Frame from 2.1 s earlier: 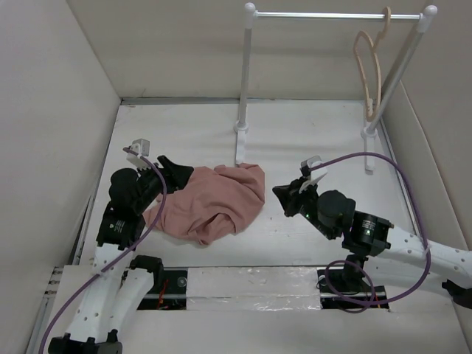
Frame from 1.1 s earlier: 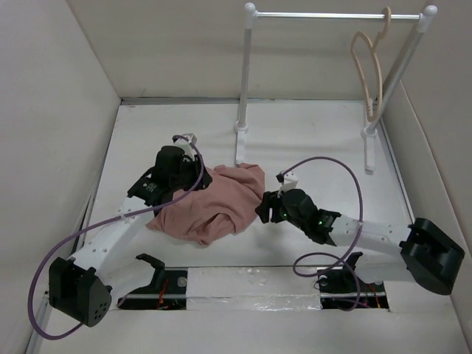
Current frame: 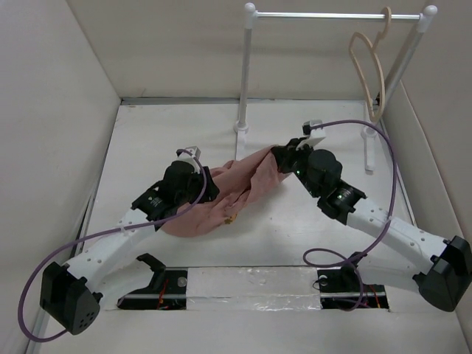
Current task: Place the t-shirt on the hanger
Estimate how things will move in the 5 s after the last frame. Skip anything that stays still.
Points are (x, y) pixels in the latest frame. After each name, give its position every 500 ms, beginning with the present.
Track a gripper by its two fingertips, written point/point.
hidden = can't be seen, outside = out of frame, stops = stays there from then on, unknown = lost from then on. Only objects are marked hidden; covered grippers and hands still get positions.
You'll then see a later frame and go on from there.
pink t-shirt: (225, 193) (229, 193) (233, 192) (233, 193) (233, 194) (225, 213) (217, 232) (227, 220) (243, 198) (229, 190) (206, 181)
robot's left gripper: (206, 191)/(218, 190) (226, 214)/(238, 215) (217, 222)/(234, 221) (217, 214)/(232, 214) (225, 215)/(228, 214) (175, 135)/(177, 134) (157, 78)/(160, 78) (240, 156)/(242, 156) (261, 88)/(264, 88) (223, 114)/(226, 113) (214, 79)/(217, 79)
robot's right gripper: (273, 147)/(273, 147) (292, 154)/(292, 154) (297, 165)/(297, 165) (297, 172)/(297, 172) (295, 174)/(295, 174) (230, 200)/(230, 200) (269, 178)/(269, 178) (274, 217)/(274, 217) (278, 195)/(278, 195) (237, 197)/(237, 197) (245, 174)/(245, 174)

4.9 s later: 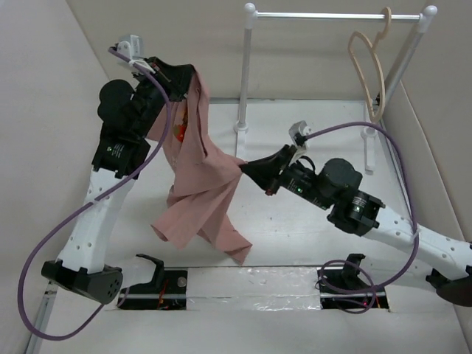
pink t-shirt: (199, 173) (228, 207) (233, 207) (235, 207) (237, 208) stops
robot's left gripper: (195, 67)/(198, 66) (252, 161)/(254, 161) (262, 154)/(264, 155) (260, 156)/(262, 157) (258, 152)/(261, 152) (250, 155)/(253, 155) (255, 176)/(266, 179) (258, 164)/(268, 166) (261, 162)/(263, 163) (267, 168)/(269, 169) (268, 171)/(270, 172)
robot's right gripper: (238, 164)/(238, 164) (276, 214)/(276, 213) (278, 179)/(280, 179) (266, 169)/(272, 167) (272, 160)/(272, 160) (278, 151)/(278, 151) (276, 155)/(276, 155) (277, 156)/(277, 156) (278, 156)/(278, 156) (280, 156)/(280, 156) (288, 152)/(297, 150)

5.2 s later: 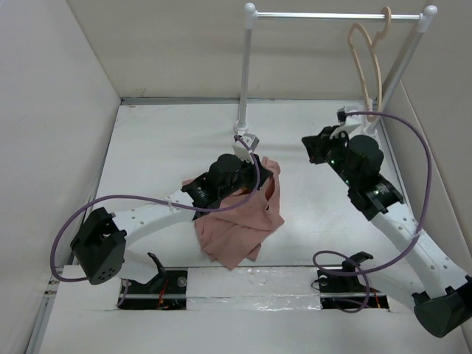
pink t-shirt: (237, 211) (237, 213) (237, 213) (237, 213) (237, 213) (238, 212) (237, 207) (234, 201) (232, 197) stops
beige clothes hanger: (369, 63) (369, 63) (369, 64) (370, 62) (377, 63) (359, 83) (314, 138) (298, 181) (292, 187) (289, 184) (285, 181)
robot's left gripper: (269, 172)/(271, 172) (266, 182)/(269, 183) (266, 183)/(268, 184) (267, 184)/(269, 185) (267, 185)/(270, 185) (263, 178)/(266, 179) (252, 150)/(254, 151) (246, 131)/(248, 131) (243, 132)/(245, 133) (234, 129)/(237, 129) (237, 131)/(240, 132)
robot's right gripper: (303, 137)/(303, 137) (360, 60)/(387, 67) (368, 74)/(385, 77) (370, 75)/(376, 76) (376, 71)/(377, 71) (365, 100)/(365, 100) (315, 159)/(316, 159) (314, 199)/(315, 199) (303, 201)/(303, 201) (308, 196)/(309, 195) (301, 195)/(301, 195)

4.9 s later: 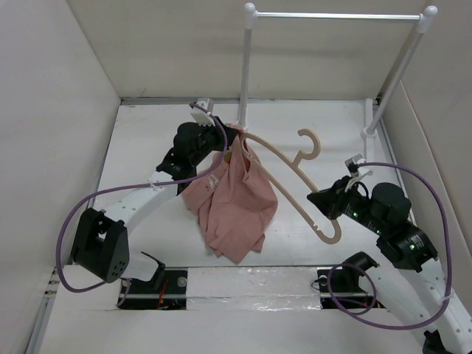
pink t-shirt: (231, 195) (231, 193) (228, 185) (229, 181) (227, 172) (227, 172) (226, 173) (226, 175) (225, 178) stops
beige clothes hanger: (291, 182) (271, 176) (250, 165) (239, 151) (233, 136) (234, 134) (233, 138) (230, 141) (227, 141) (221, 144) (217, 142)
robot's left gripper: (235, 130)/(237, 130) (240, 137)/(242, 137) (220, 126)/(223, 126) (236, 142)/(238, 142) (232, 146)/(243, 150) (223, 135)/(228, 135) (217, 123)/(230, 117) (221, 116)/(232, 109) (226, 116)/(234, 111) (221, 127)/(225, 124) (221, 130)/(224, 128)
robot's right gripper: (307, 195)/(307, 195) (283, 187)/(284, 186) (267, 181)/(267, 181) (250, 157)/(251, 157) (247, 151)/(247, 151) (250, 152)/(251, 152) (249, 157)/(249, 157) (245, 161)/(246, 161) (241, 157)/(241, 157) (236, 166)/(236, 166) (251, 169)/(251, 169)

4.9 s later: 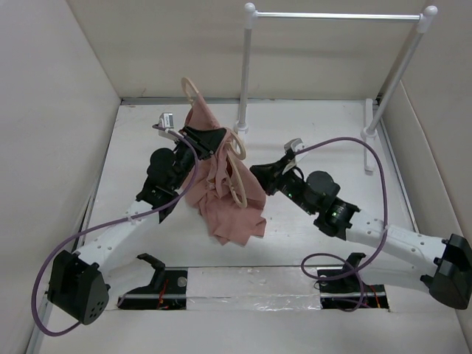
pink t-shirt: (223, 181) (223, 180) (223, 179) (223, 177) (222, 176) (221, 176) (221, 177) (221, 168) (217, 157) (225, 180) (224, 188)
beige clothes hanger: (218, 142) (217, 142) (219, 144) (220, 142) (212, 137) (210, 136) (209, 139) (204, 123) (201, 107) (212, 138) (216, 149)
robot's left gripper: (221, 130)/(224, 128) (221, 130)/(223, 129) (223, 132)/(225, 131) (223, 128)/(225, 127) (218, 126)/(219, 125) (215, 126)/(217, 125) (211, 125)/(212, 124) (208, 108)/(209, 107) (206, 93)/(208, 91) (213, 121)/(215, 119) (217, 131)/(219, 130)
robot's right gripper: (250, 166)/(250, 166) (244, 194)/(254, 186) (241, 196)/(249, 191) (241, 207)/(250, 201) (241, 197)/(254, 190) (241, 194)/(252, 188) (250, 188)/(250, 188) (250, 205)/(250, 205) (250, 228)/(250, 228) (254, 219)/(254, 219) (237, 219)/(237, 219)

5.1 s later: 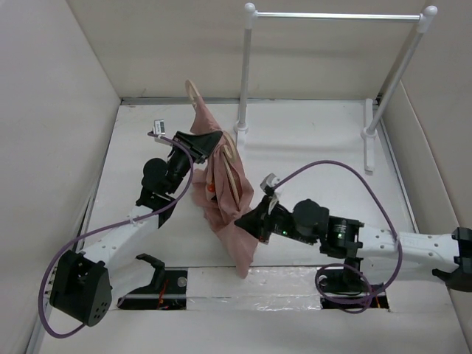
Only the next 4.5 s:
pink t-shirt: (223, 188) (229, 202) (229, 204) (229, 204) (230, 201) (231, 206) (232, 207) (231, 209) stops
beige clothes hanger: (217, 149) (218, 162) (219, 164) (218, 163) (219, 159) (221, 171) (221, 174) (222, 176) stops
robot's left gripper: (219, 132)/(220, 131) (220, 149)/(221, 148) (223, 155)/(223, 154) (218, 151)/(218, 150) (222, 145)/(223, 144) (225, 160)/(225, 159) (226, 162)/(225, 160) (225, 159)/(225, 157) (225, 162)/(224, 159) (224, 163)/(224, 160)
robot's right gripper: (234, 222)/(234, 222) (242, 197)/(242, 197) (230, 197)/(236, 191) (240, 192)/(240, 192) (234, 188)/(234, 188) (233, 169)/(233, 169) (224, 170)/(232, 164) (238, 188)/(244, 182) (243, 224)/(249, 218) (238, 237)/(243, 230)

